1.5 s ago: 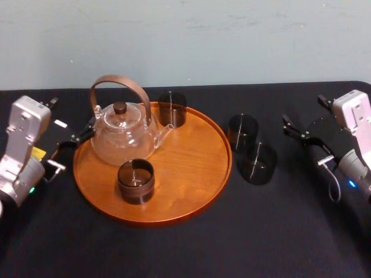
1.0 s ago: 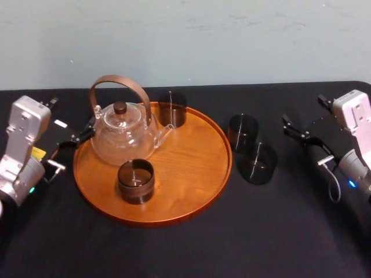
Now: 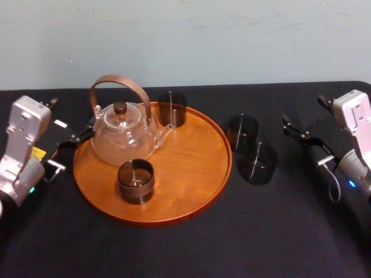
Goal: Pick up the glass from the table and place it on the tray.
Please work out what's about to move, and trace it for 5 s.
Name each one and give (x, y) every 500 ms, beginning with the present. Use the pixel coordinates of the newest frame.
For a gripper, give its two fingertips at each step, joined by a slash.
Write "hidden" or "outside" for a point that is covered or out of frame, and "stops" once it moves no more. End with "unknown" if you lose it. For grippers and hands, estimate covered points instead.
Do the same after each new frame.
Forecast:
robot's right gripper: (286, 112)/(319, 95) (286, 112)/(319, 95) (283, 125)/(316, 104) (273, 143)/(305, 121) (256, 159)/(286, 137) (256, 163)/(285, 142) (254, 170)/(282, 150) (253, 172)/(280, 153) (247, 170)/(273, 152) (243, 164)/(269, 147) (243, 163)/(269, 146)

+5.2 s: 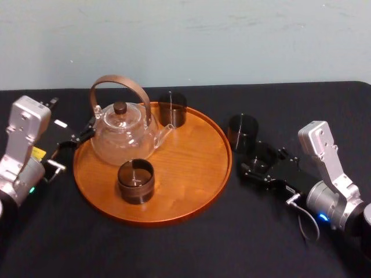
smoky brown glass: (259, 162) (259, 158) (253, 154) (226, 149) (197, 155) (184, 165) (184, 169) (182, 174) (184, 176) (186, 176) (187, 176)
robot's right gripper: (244, 162)/(268, 147) (244, 161)/(268, 146) (236, 156)/(261, 137) (210, 152)/(234, 129) (178, 159)/(201, 136) (167, 170)/(189, 146) (168, 175)/(190, 151) (167, 180)/(188, 156) (167, 179)/(188, 156) (169, 181)/(192, 155) (186, 183)/(210, 159)

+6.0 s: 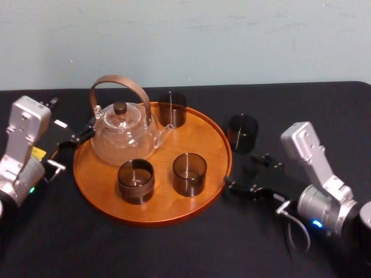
smoky brown glass: (243, 133) (243, 133) (243, 133) (243, 133) (243, 133) (243, 133) (243, 133) (243, 133) (243, 133) (244, 128) (236, 125)
robot's right gripper: (226, 174)/(252, 154) (254, 145)/(282, 130) (250, 139)/(276, 123) (239, 140)/(265, 123) (236, 139)/(261, 122) (234, 136)/(259, 119) (229, 133)/(253, 116) (227, 133)/(252, 116) (228, 132)/(251, 116) (230, 129)/(253, 113) (224, 124)/(247, 106)

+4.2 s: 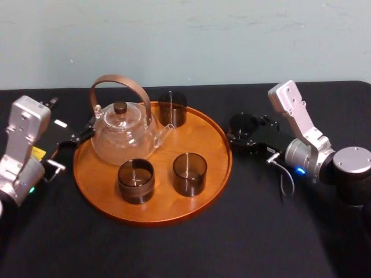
smoky brown glass: (243, 132) (244, 125) (229, 125) (214, 125) (206, 127) (204, 130) (202, 133) stops
robot's right gripper: (229, 132)/(251, 116) (229, 125)/(252, 108) (218, 123)/(241, 105) (198, 125)/(220, 106) (191, 128)/(213, 109) (190, 130)/(211, 111) (188, 134)/(209, 115) stops

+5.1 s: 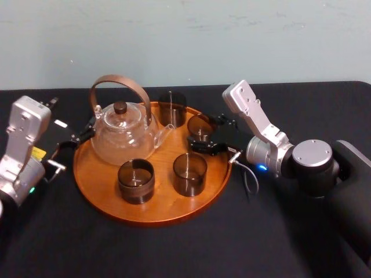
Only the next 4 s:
robot's right gripper: (188, 135)/(209, 116) (188, 135)/(209, 116) (187, 136)/(210, 116) (189, 134)/(212, 114) (193, 133)/(216, 113) (195, 124)/(219, 103) (217, 105)/(244, 85) (254, 101)/(283, 84) (273, 101)/(303, 87)

